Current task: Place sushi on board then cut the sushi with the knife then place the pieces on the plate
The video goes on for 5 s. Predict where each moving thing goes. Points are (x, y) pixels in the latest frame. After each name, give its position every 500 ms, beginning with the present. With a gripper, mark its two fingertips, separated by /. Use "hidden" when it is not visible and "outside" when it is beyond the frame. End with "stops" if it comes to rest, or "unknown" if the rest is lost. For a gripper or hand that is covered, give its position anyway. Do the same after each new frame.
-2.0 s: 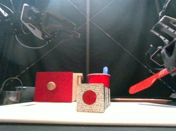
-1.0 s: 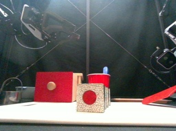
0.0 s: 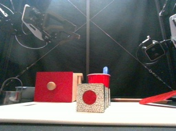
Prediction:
red plastic knife: (160, 97) (161, 105) stops
toy sushi piece with red dot: (102, 97) (102, 97) (102, 97) (102, 97) (102, 97) (108, 92) (123, 82) (126, 83) (121, 89) (121, 91) (123, 90)
robot's left gripper: (74, 35)/(68, 27) (76, 36)/(70, 28) (77, 40)/(73, 33) (76, 39)/(72, 32) (70, 40)/(66, 33) (69, 42)/(64, 35) (68, 43)/(64, 36) (68, 44)/(63, 37) (67, 46)/(62, 39) (65, 48)/(59, 42) (65, 48)/(59, 42)
robot's right gripper: outside (171, 50)/(173, 72) (121, 61)/(119, 70) (104, 68)/(105, 77) (103, 78)/(104, 85) (103, 82)/(104, 87) (123, 70)/(123, 75) (126, 75)/(130, 79) (120, 84)/(126, 88) (120, 85)/(126, 89) (120, 83)/(125, 85)

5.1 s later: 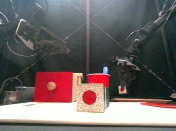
toy sushi piece with red dot: (123, 90) (126, 92) (123, 93) (124, 96) stops
robot's left gripper: (65, 48)/(59, 42) (65, 48)/(59, 42) (64, 49)/(59, 43) (63, 50)/(57, 45) (63, 50)/(57, 45) (64, 49)/(58, 43) (66, 46)/(61, 40) (68, 47)/(64, 40) (69, 49)/(66, 43) (69, 49)/(66, 43) (69, 50)/(65, 44)
robot's right gripper: (122, 83)/(126, 85) (122, 85)/(128, 87) (120, 88)/(127, 89) (120, 91)/(128, 92) (116, 87)/(127, 89) (109, 69)/(119, 74) (115, 63)/(124, 69) (107, 53)/(109, 66) (103, 69)/(105, 79) (95, 69)/(99, 79) (94, 74)/(98, 82)

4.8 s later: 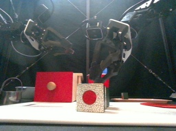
toy sushi piece with green dot: (99, 97) (100, 97) (101, 97) (124, 91) (141, 87) (134, 94) (134, 95) stops
robot's left gripper: (69, 50)/(65, 44) (68, 50)/(65, 44) (68, 50)/(65, 44) (68, 50)/(64, 44) (67, 52)/(63, 46) (65, 54)/(60, 49) (64, 55)/(59, 50) (64, 55)/(58, 50) (65, 53)/(60, 48) (69, 49)/(66, 43) (70, 49)/(67, 43)
robot's right gripper: (93, 70)/(98, 79) (95, 78)/(99, 86) (100, 83)/(103, 87) (134, 76)/(138, 78) (134, 83)/(140, 84) (128, 91)/(135, 93) (130, 92)/(137, 92) (127, 90)/(137, 91) (124, 67)/(132, 71) (109, 48)/(109, 61) (96, 67)/(96, 79)

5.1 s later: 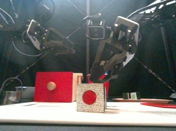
toy sushi piece with green dot: (95, 97) (95, 97) (96, 97) (109, 88) (136, 83) (147, 91) (147, 93) (146, 95) (146, 96) stops
robot's left gripper: (70, 49)/(67, 43) (70, 49)/(67, 43) (69, 49)/(66, 43) (68, 51)/(65, 45) (66, 53)/(62, 48) (65, 55)/(60, 50) (64, 54)/(59, 48) (63, 54)/(59, 49) (62, 55)/(57, 50) (62, 53)/(57, 47) (62, 53)/(58, 47)
robot's right gripper: (96, 66)/(96, 79) (97, 70)/(98, 82) (99, 82)/(100, 90) (111, 65)/(113, 70) (141, 82)/(146, 82) (144, 86)/(151, 85) (142, 86)/(150, 86) (143, 91)/(151, 91) (140, 91)/(148, 91) (138, 89)/(152, 89) (116, 60)/(124, 67)

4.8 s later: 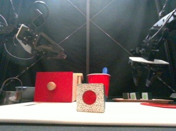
toy sushi piece with red dot: (91, 98) (91, 98) (91, 98) (102, 92) (112, 86) (123, 80) (137, 85) (150, 89) (155, 94) (155, 98) (155, 98)
robot's left gripper: (62, 53)/(58, 48) (64, 51)/(60, 45) (65, 50)/(62, 44) (65, 50)/(62, 44) (65, 50)/(62, 44) (65, 50)/(62, 44) stops
robot's right gripper: (130, 74)/(142, 77) (105, 57)/(107, 70) (97, 54)/(98, 75) (93, 69)/(95, 87) (96, 74)/(97, 83) (130, 75)/(136, 77) (156, 84)/(163, 83) (151, 86)/(159, 85) (149, 88)/(159, 88) (147, 88)/(160, 88) (132, 68)/(140, 72)

